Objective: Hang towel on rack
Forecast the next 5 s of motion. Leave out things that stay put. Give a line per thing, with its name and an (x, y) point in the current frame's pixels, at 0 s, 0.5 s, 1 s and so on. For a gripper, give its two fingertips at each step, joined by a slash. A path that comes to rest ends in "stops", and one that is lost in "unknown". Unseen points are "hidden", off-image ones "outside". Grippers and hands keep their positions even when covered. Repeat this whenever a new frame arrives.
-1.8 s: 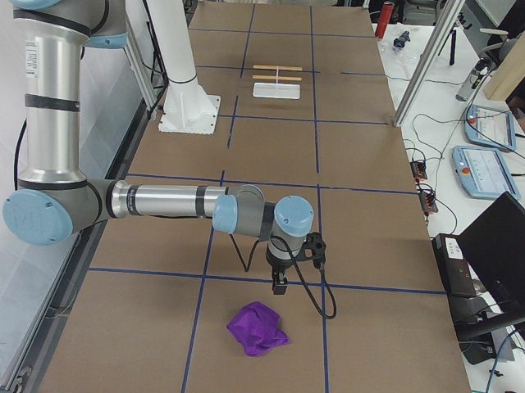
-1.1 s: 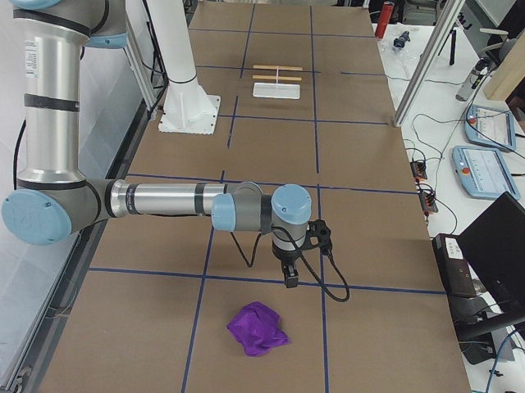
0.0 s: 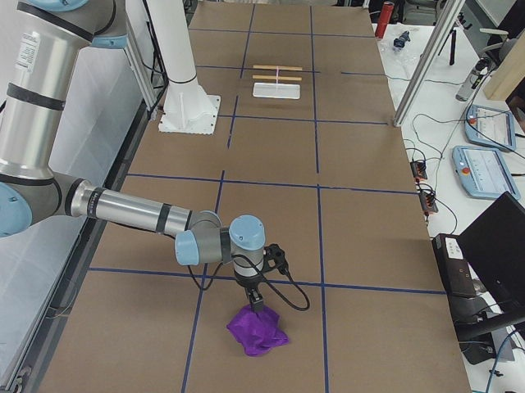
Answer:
purple towel: (258, 328) (257, 328) (259, 328) (267, 318) (291, 265) (309, 216) (310, 179) (310, 142) (307, 113) (298, 100) (294, 95)
right gripper: (258, 312)/(253, 305) (251, 324)/(247, 320) (249, 329)/(245, 326) (262, 307)/(259, 305) (290, 255)/(286, 253) (312, 206)/(308, 205) (311, 168)/(308, 167) (311, 130)/(307, 129) (306, 102)/(303, 100) (297, 90)/(294, 89) (294, 85)/(290, 83)
left gripper: outside outside outside outside outside outside outside outside (308, 47)/(308, 41) (308, 69)/(306, 62) (305, 75)/(303, 68)

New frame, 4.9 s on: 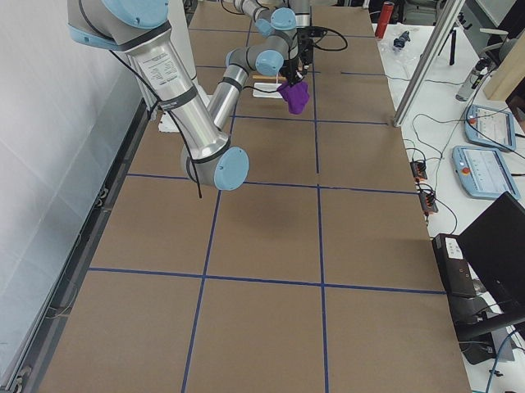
purple towel: (294, 96) (294, 91) (294, 93) (295, 96) (295, 99) (291, 91) (287, 82) (282, 74) (282, 77) stops
right gripper: (294, 85)/(290, 84) (293, 81)/(290, 79) (293, 82)/(287, 80) (292, 85)/(284, 81) (293, 88)/(282, 83) (305, 120)/(292, 112) (318, 151)/(302, 140) (331, 183)/(312, 168) (330, 206)/(313, 187) (326, 228)/(311, 207) (312, 248)/(302, 233)
left gripper: (305, 75)/(304, 68) (303, 77)/(301, 71) (302, 77)/(300, 72) (301, 77)/(299, 73) (299, 77)/(298, 74) (296, 67)/(296, 64) (293, 57)/(293, 55) (290, 47)/(290, 45) (290, 47)/(290, 42) (290, 47)/(290, 41) outside

